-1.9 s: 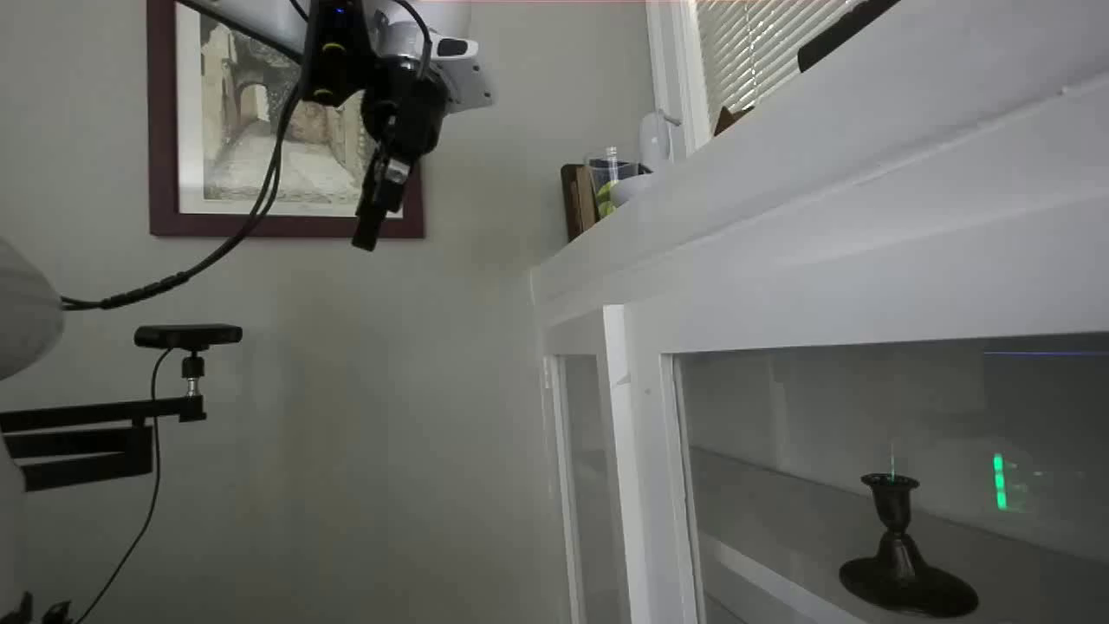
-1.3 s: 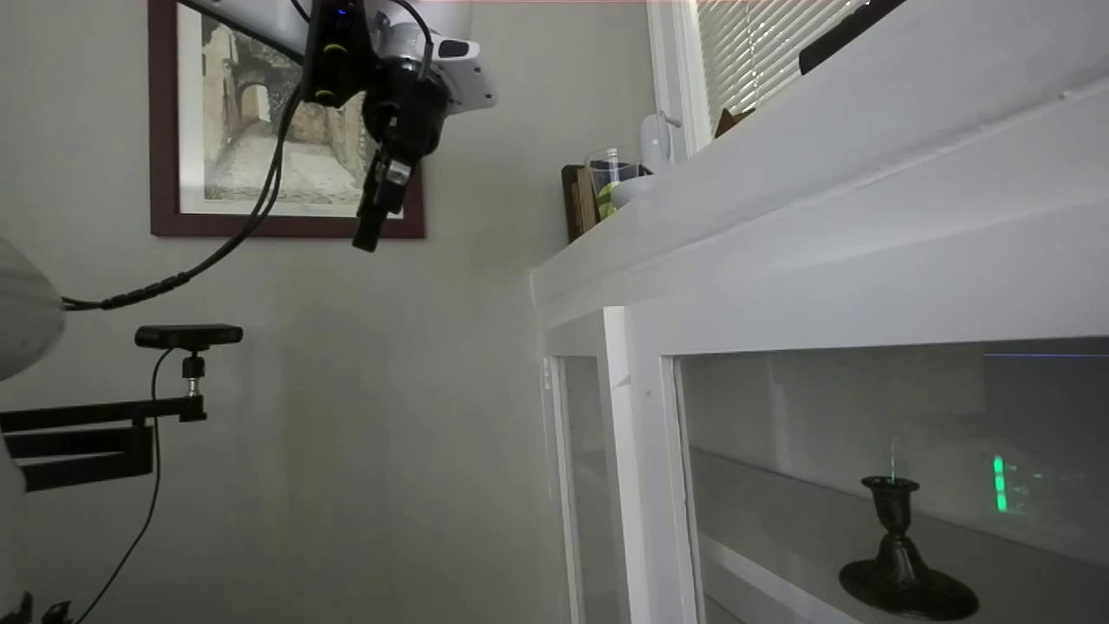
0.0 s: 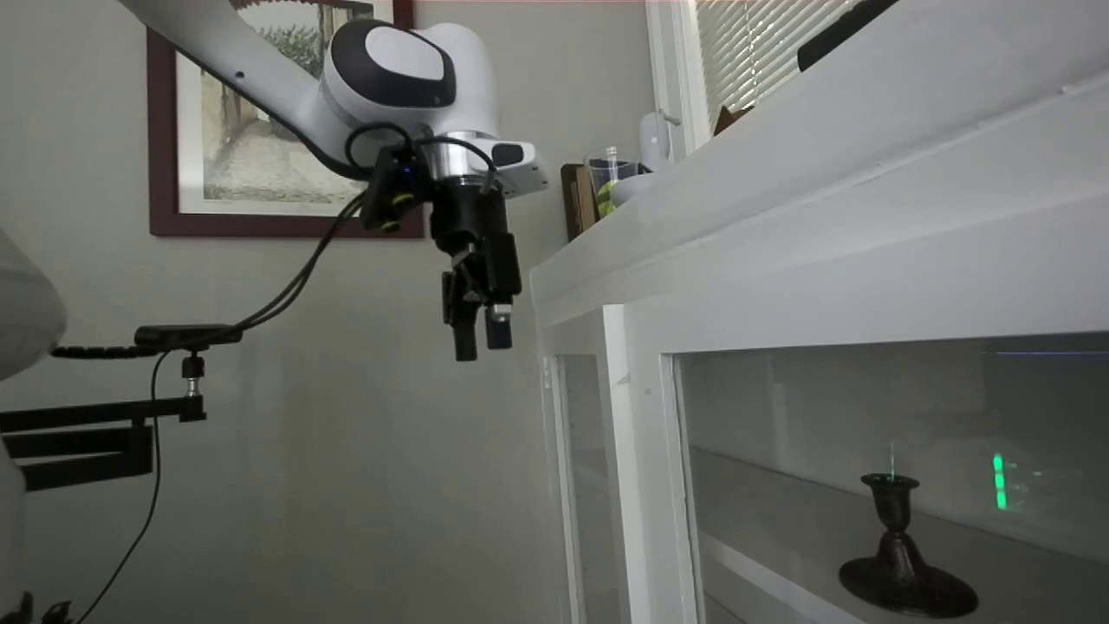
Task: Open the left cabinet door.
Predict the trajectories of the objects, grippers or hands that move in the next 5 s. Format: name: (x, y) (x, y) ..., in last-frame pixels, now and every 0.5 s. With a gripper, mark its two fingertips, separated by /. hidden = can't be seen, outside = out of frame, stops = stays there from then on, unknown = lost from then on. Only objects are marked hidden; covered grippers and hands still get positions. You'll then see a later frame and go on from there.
gripper: (501, 347)/(470, 360) (539, 454)/(508, 445) (551, 486)/(518, 472) (582, 506)/(547, 486) (575, 595)/(541, 559) outside/(552, 612) outside outside outside outside outside

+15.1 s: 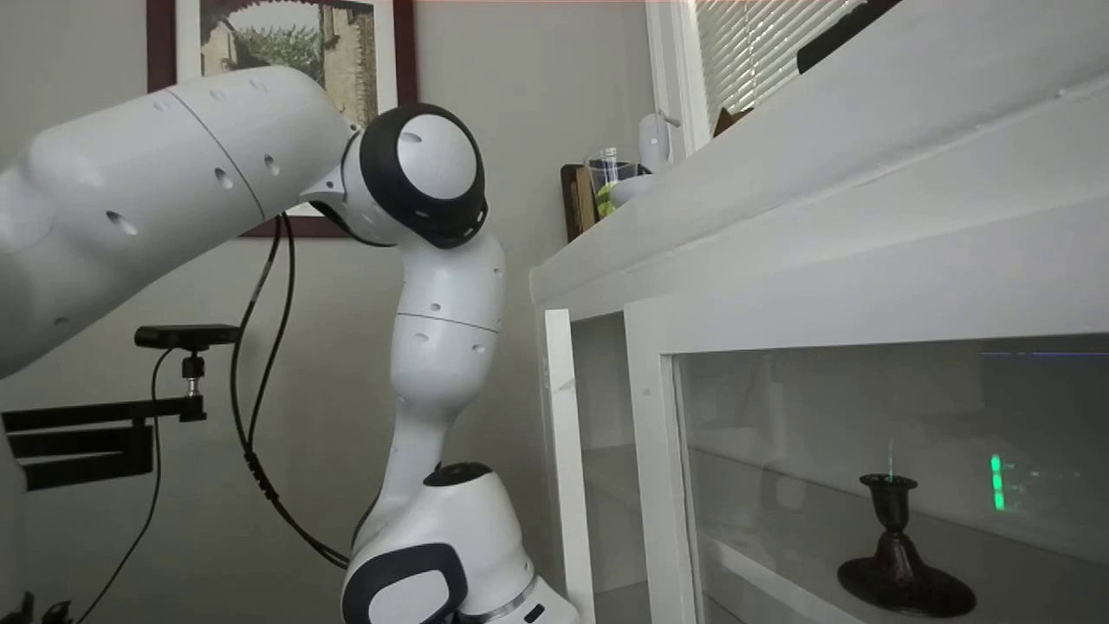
white glass cabinet door: (568, 466) (539, 468) (515, 470) (503, 471) stops
gripper: outside outside outside outside (451, 585)/(455, 538) (444, 581)/(450, 535) (446, 572)/(449, 529) (466, 528)/(464, 491) (452, 467)/(447, 434) (430, 455)/(426, 424) (429, 442)/(426, 412)

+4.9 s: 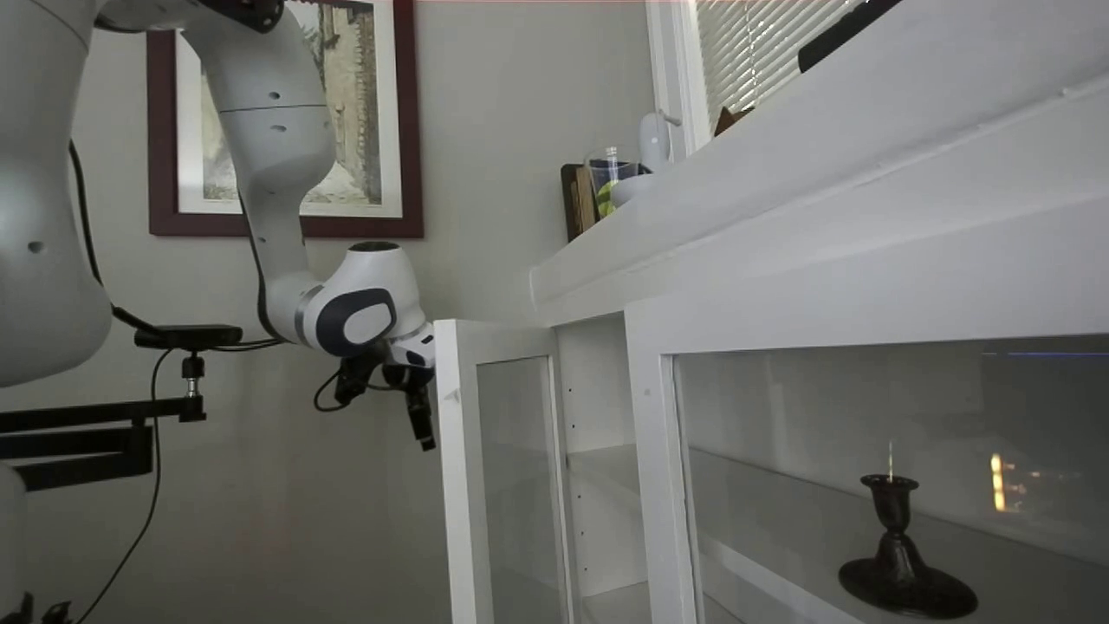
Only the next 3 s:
gripper: (429, 446)/(426, 416) (429, 428)/(424, 401) (416, 420)/(413, 396) (408, 400)/(403, 387) (383, 350)/(383, 350) (357, 300)/(365, 310) (351, 264)/(366, 282)

